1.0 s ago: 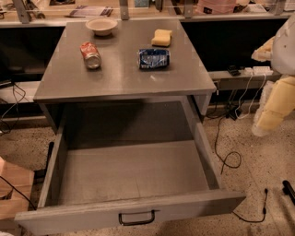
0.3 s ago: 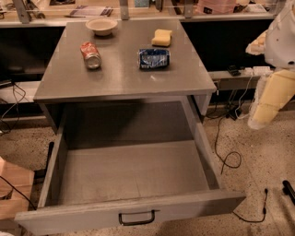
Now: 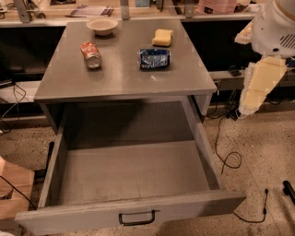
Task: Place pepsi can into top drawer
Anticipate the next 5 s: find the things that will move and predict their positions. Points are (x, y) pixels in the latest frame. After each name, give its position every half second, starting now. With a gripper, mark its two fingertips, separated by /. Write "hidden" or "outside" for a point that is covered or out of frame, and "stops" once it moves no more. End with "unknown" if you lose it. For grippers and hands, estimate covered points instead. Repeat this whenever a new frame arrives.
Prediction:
robot gripper with yellow fingers: (246, 112)/(236, 40) (222, 85)/(216, 22) (200, 63)/(196, 9) (199, 63)/(197, 9) (190, 68)/(192, 18) (177, 74)/(180, 31) (165, 77)/(167, 38) (153, 78)/(156, 42) (147, 79)/(149, 46) (147, 73)/(149, 50) (148, 72)/(150, 50)

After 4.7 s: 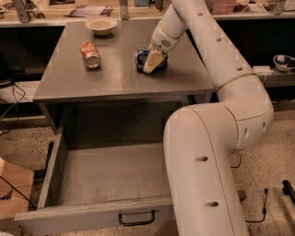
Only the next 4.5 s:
blue pepsi can: (151, 60) (153, 60) (153, 66) (152, 75) (151, 84) (151, 90) (147, 115) (141, 138) (134, 150) (130, 159)
robot gripper with yellow fingers: (147, 71)/(149, 51) (149, 72)/(150, 49) (149, 79)/(150, 55) (147, 89)/(149, 63) (146, 99)/(148, 71) (146, 106)/(148, 78) (142, 130)/(144, 102) (135, 152)/(138, 126) (128, 164)/(131, 140) (123, 172)/(127, 150)

